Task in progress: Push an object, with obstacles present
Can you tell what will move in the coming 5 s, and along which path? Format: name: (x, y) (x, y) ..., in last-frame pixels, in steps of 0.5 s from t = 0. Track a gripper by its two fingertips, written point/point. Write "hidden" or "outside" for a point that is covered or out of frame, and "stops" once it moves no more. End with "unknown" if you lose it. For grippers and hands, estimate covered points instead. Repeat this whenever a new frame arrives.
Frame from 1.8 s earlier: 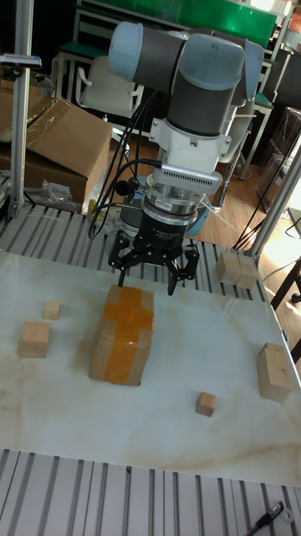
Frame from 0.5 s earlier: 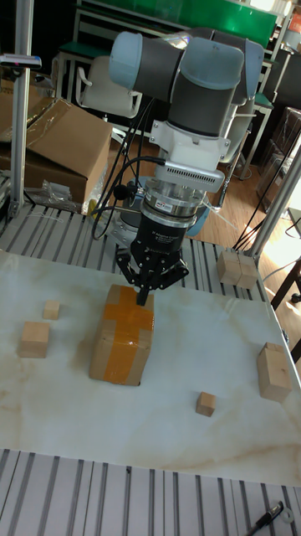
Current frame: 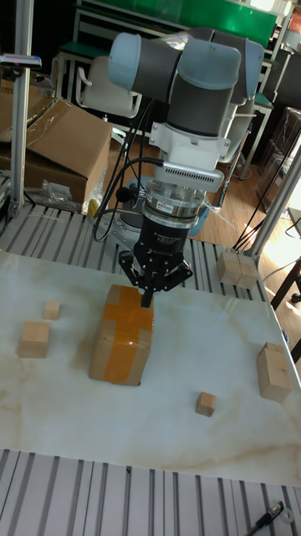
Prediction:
black two-finger gripper: (143, 306)/(147, 306) (148, 309)/(151, 309) (150, 311)/(154, 311) (151, 314)/(155, 314) (150, 314)/(154, 314) (149, 313)/(153, 313) (147, 312)/(151, 312) (139, 308)/(143, 308) (127, 302)/(130, 303) (114, 296)/(118, 297) (101, 289)/(105, 290)

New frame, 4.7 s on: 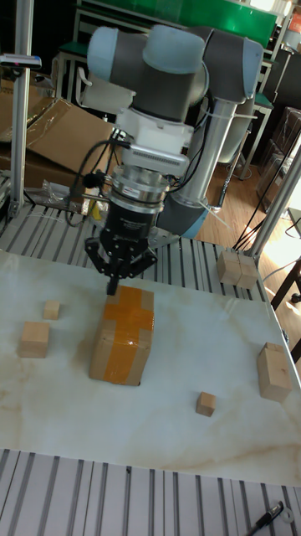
black two-finger gripper: (109, 294)/(113, 294) (95, 286)/(99, 286) (81, 278)/(85, 278) (67, 270)/(71, 270) (63, 267)/(67, 267) (62, 266)/(66, 266) (66, 267)/(70, 268) (70, 269)/(74, 269) (72, 269)/(76, 270) (74, 269)/(78, 270) (79, 271)/(84, 271)

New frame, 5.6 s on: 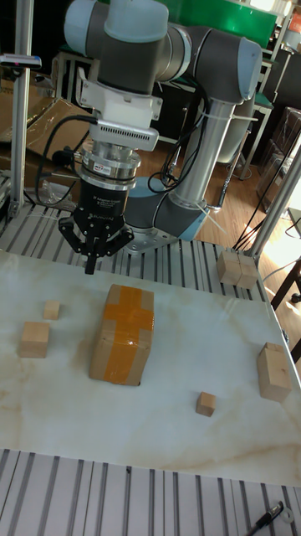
black two-finger gripper: (87, 273)/(91, 273) (76, 276)/(80, 276) (65, 279)/(68, 279) (56, 284)/(60, 284) (46, 299)/(49, 299) (35, 314)/(39, 314) (36, 315)/(40, 316) (36, 317)/(40, 317) (35, 316)/(39, 317) (34, 317)/(37, 318) (32, 319)/(36, 320)

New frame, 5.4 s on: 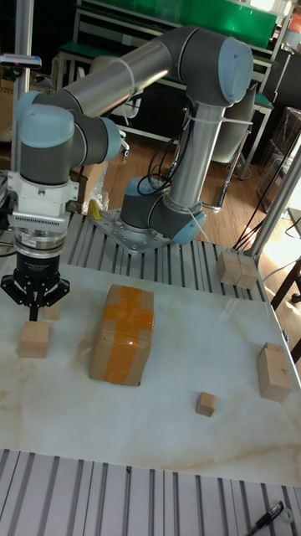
large wooden cube: (34, 340) (36, 345) (38, 352) (43, 365) (44, 369) (44, 370) (45, 373) (46, 380) (47, 387) (47, 395) (48, 403)
black two-finger gripper: (31, 321)/(35, 321) (31, 328)/(34, 328) (32, 335)/(36, 336) (42, 347)/(46, 347) (45, 349)/(49, 350) (48, 349)/(51, 350) (49, 351)/(53, 352) (48, 361)/(52, 361) (47, 368)/(51, 369) (49, 376)/(53, 376) (52, 383)/(55, 383)

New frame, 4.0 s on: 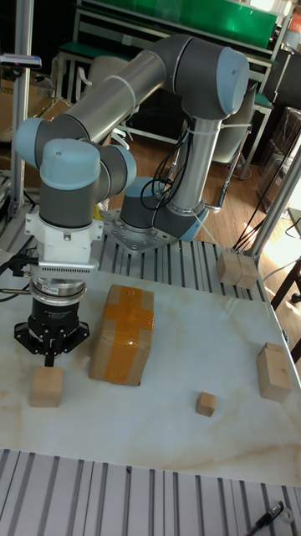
large wooden cube: (47, 387) (47, 395) (48, 403) (48, 405) (48, 405) (48, 405) (48, 406) (48, 406) (51, 406) (66, 408) (81, 410)
black two-finger gripper: (47, 368)/(51, 369) (49, 376)/(53, 376) (52, 383)/(55, 383) (46, 380)/(49, 380) (37, 374)/(41, 375) (29, 369)/(33, 369) (28, 377)/(32, 377) (28, 388)/(32, 389) (32, 398)/(36, 399) (47, 402)/(52, 402) (63, 406)/(67, 406)

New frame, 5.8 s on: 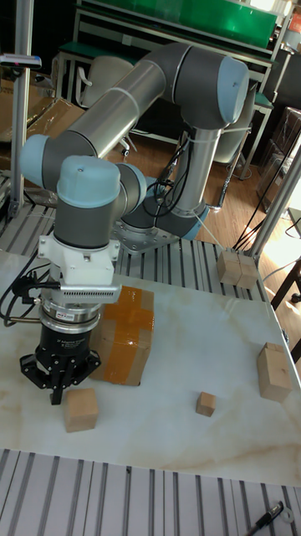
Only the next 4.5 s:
large wooden cube: (81, 410) (81, 410) (90, 411) (99, 412) (108, 414) (112, 415) (115, 416) (123, 416) (130, 417) (138, 417)
black two-finger gripper: (54, 404)/(58, 404) (61, 402)/(65, 402) (70, 401)/(74, 401) (80, 399)/(84, 400) (89, 398)/(94, 398) (93, 403)/(97, 403) (97, 408)/(101, 408) (104, 407)/(108, 408) (111, 407)/(114, 407) (118, 406)/(121, 407)

